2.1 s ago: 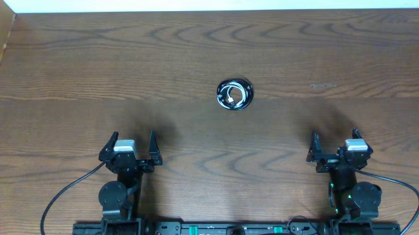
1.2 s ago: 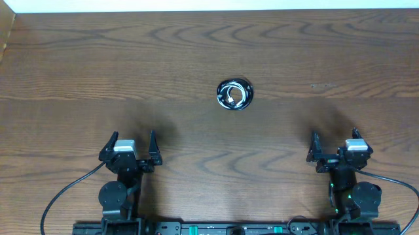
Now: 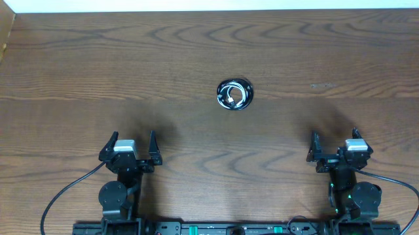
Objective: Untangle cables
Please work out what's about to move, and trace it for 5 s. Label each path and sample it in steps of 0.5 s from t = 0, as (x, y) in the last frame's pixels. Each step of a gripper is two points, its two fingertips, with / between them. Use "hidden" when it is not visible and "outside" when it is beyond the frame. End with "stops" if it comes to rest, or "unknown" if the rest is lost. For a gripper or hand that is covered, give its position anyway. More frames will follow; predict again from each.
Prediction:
robot's left gripper: (118, 133)/(153, 132) (128, 131)/(161, 133) (136, 124)/(172, 141) (148, 132)/(179, 137) (170, 150)/(196, 150) (159, 103)/(195, 99) (159, 107)/(194, 103) (129, 103)/(162, 94) (139, 111)/(171, 103) (145, 112)/(175, 102) (146, 110)/(176, 100)
robot's right gripper: (314, 132)/(351, 130) (304, 133)/(340, 125) (283, 164)/(312, 132) (289, 124)/(315, 103) (258, 119)/(280, 114) (267, 104)/(301, 101) (256, 100)/(287, 97) (240, 100)/(263, 100) (244, 97)/(255, 98) (252, 93)/(257, 94) (247, 92)/(253, 93)

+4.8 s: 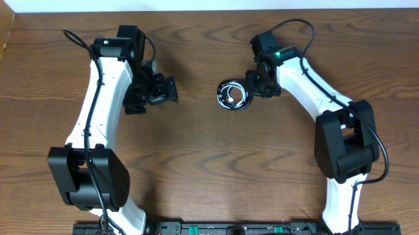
long black cable: (236, 93) (236, 93) (236, 93) (232, 94) (251, 88) (236, 129) (236, 129) (235, 130) (233, 130) (242, 100) (259, 66)
white cable: (233, 95) (233, 95) (233, 95) (232, 95) (250, 89) (247, 93) (247, 93) (247, 95) (247, 96) (240, 91) (237, 87)
coiled black cable: (236, 94) (236, 94) (236, 94) (235, 94) (254, 92) (252, 96) (252, 96) (250, 97) (248, 97) (242, 95) (238, 93)
robot's left gripper: (146, 110)/(176, 101) (146, 109)/(176, 100) (146, 109)/(176, 100) (154, 109)/(183, 97) (167, 109)/(196, 99) (174, 108)/(204, 100) (168, 106)/(198, 99) stops
robot's right gripper: (250, 92)/(256, 93) (249, 91)/(254, 92) (251, 92)/(252, 92) (245, 88)/(245, 88) (252, 38)/(252, 38) (270, 41)/(272, 41) (249, 60)/(284, 63) (260, 83)/(276, 88) (266, 98)/(266, 98) (263, 51)/(263, 51) (259, 6)/(259, 6)

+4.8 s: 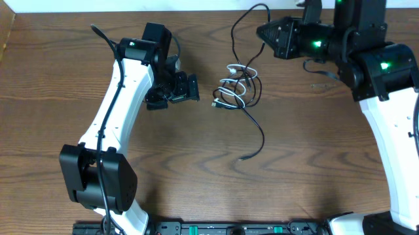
long black cable: (249, 75) (277, 47) (282, 41) (264, 60) (245, 78) (235, 87) (235, 84) (237, 82) (237, 82) (237, 84) (235, 93)
white cable: (234, 87) (244, 85) (250, 84) stops
robot's left gripper: (168, 106)/(198, 98) (168, 106)/(198, 98) (175, 104)/(204, 98) (211, 83)/(224, 88) (216, 61)/(222, 88) (233, 69)/(237, 94) (240, 73)/(243, 91) (240, 75)/(243, 88) (240, 76)/(243, 87) (241, 77)/(242, 85) (240, 78)/(241, 79)
robot's right gripper: (259, 30)/(259, 30) outside outside outside (256, 14)/(256, 14) (238, 17)/(238, 17) (237, 18)/(237, 18) (236, 18)/(236, 18) (235, 19)/(235, 19) (234, 20)/(234, 20) (245, 22)/(245, 22)

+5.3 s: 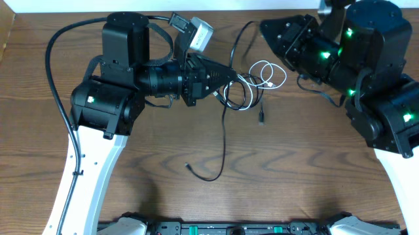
long black cable: (234, 99) (221, 80) (223, 76) (225, 91) (230, 85) (222, 90) (228, 99) stops
robot's left gripper: (233, 73)/(233, 73) (228, 52)/(229, 52) (222, 28)/(223, 28) (220, 27)/(220, 26) (219, 27)/(220, 26) (219, 28)/(220, 26) (216, 50)/(221, 29) (218, 46)/(221, 34) (218, 43)/(220, 35) stops
robot's right gripper: (263, 27)/(267, 32) (272, 40)/(293, 56) (278, 58)/(303, 70) (231, 74)/(263, 59) (230, 71)/(238, 65) (232, 69)/(232, 69) (228, 65)/(228, 65) (228, 67)/(228, 67) (228, 69)/(228, 69) stops

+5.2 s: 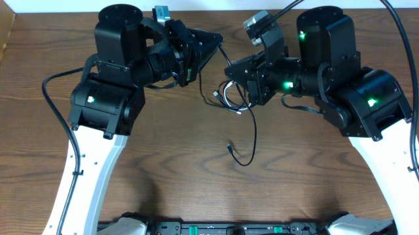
long black cable: (228, 99) (218, 82) (212, 50) (187, 47) (188, 55) (191, 51) (188, 21) (155, 52) (110, 55) (86, 57) (86, 57)
robot's left gripper: (219, 40)/(220, 38) (215, 20)/(215, 19) outside outside outside outside outside outside (9, 67)/(39, 50) (82, 89)/(101, 67) (124, 101)/(140, 89)
robot's right gripper: (227, 71)/(227, 71) (220, 86)/(251, 69) (225, 89)/(257, 74) (227, 89)/(259, 75) (230, 96)/(263, 82) (232, 98)/(266, 85) (233, 99)/(266, 86) (235, 113)/(268, 103) (228, 113)/(259, 108) (227, 113)/(257, 109) (228, 116)/(259, 112)

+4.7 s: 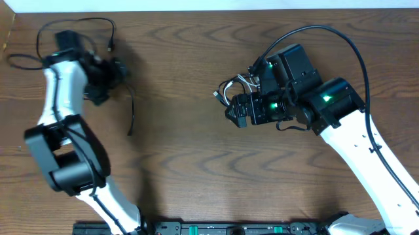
long black cable: (86, 57) (86, 57) (86, 57) (86, 57) (87, 57) (87, 49) (93, 34) (102, 33) stops
robot's left gripper: (110, 95)/(130, 75) (125, 100)/(136, 93) (127, 100)/(134, 95) (128, 102)/(136, 97) (133, 101)/(138, 97) (135, 85)/(136, 84) (102, 19)/outside (118, 55)/(138, 38) (179, 83)/(201, 71) (176, 97)/(204, 89) (168, 110)/(197, 101)
robot's right gripper: (227, 114)/(257, 109) (228, 116)/(258, 111) (227, 115)/(258, 110) (227, 114)/(258, 110) (227, 114)/(258, 109) (227, 113)/(257, 109) (227, 114)/(257, 109) (227, 113)/(257, 109) (265, 93)/(299, 97) (265, 81)/(299, 86) (244, 85)/(264, 84)

